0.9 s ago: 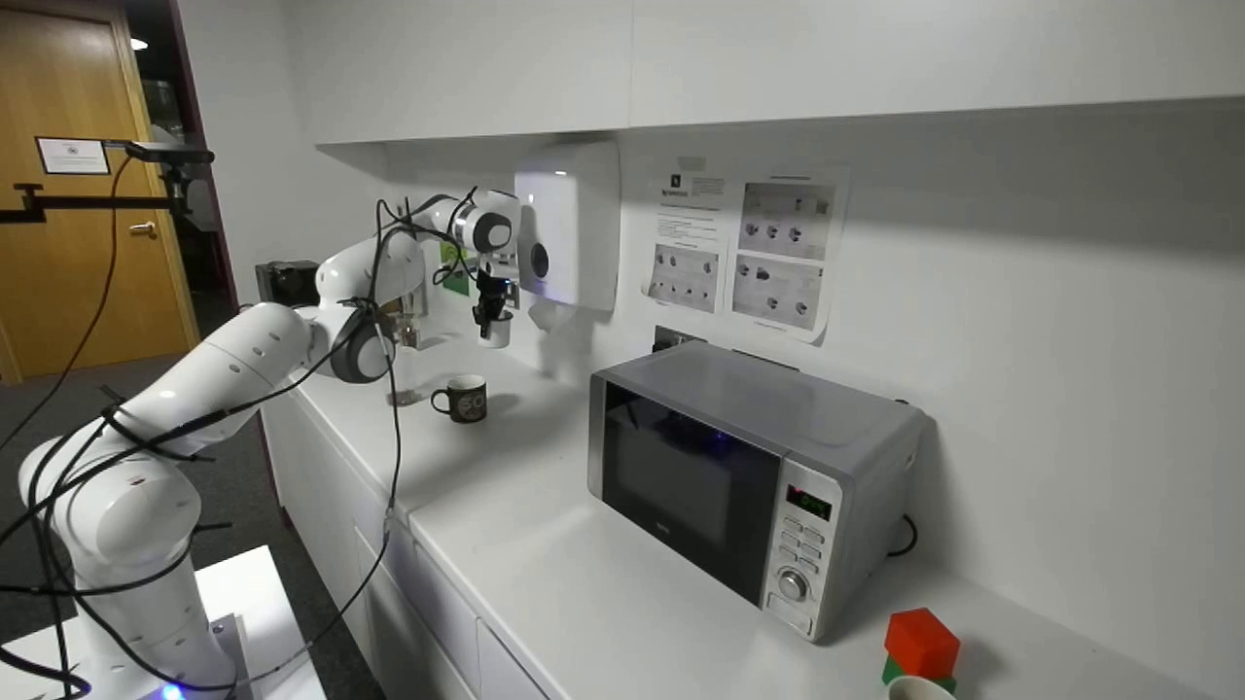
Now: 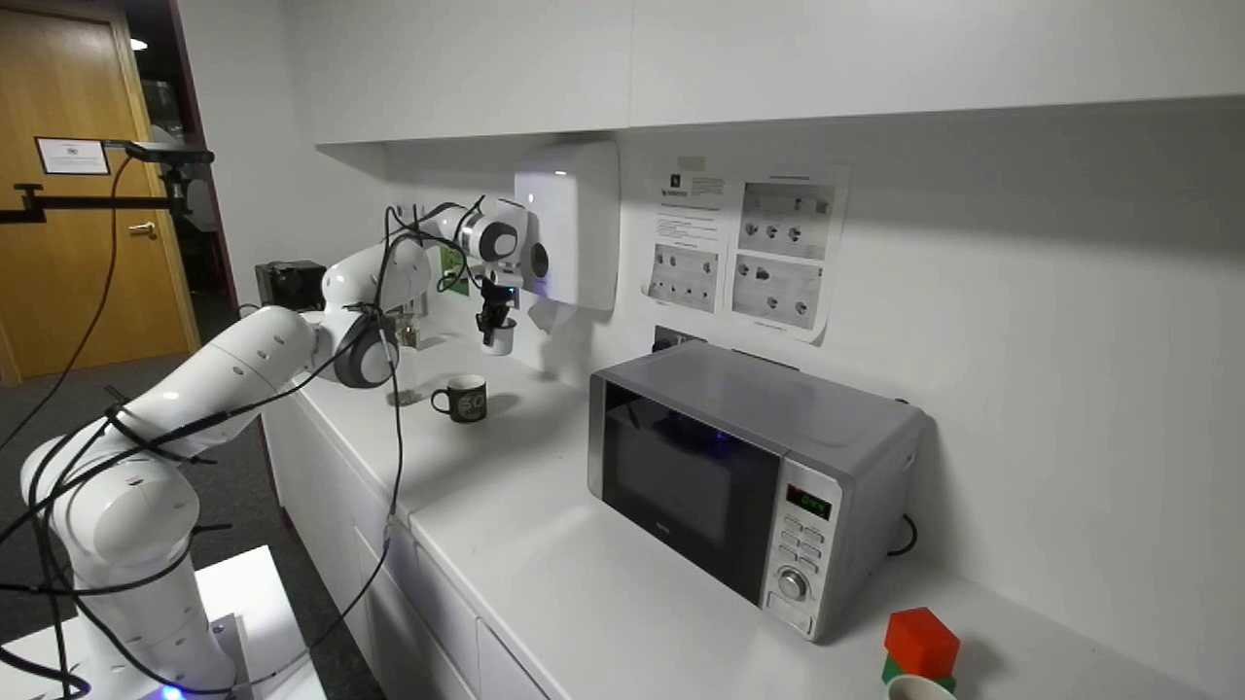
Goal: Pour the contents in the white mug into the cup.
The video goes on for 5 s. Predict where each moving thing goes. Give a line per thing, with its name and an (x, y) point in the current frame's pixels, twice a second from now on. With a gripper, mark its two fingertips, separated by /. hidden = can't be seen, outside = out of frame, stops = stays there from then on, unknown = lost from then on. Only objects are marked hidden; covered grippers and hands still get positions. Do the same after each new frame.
white mug: (500, 338) (474, 333) (454, 334) (459, 353) (462, 363) stops
gripper: (488, 347)/(489, 347) (464, 342)/(466, 342) (441, 342)/(442, 341) (450, 363)/(451, 362) (456, 376)/(457, 376) (456, 380)/(456, 380) (456, 383)/(458, 381) (454, 382)/(463, 374) (446, 354)/(458, 344) (431, 333)/(445, 327) (429, 329)/(446, 324)

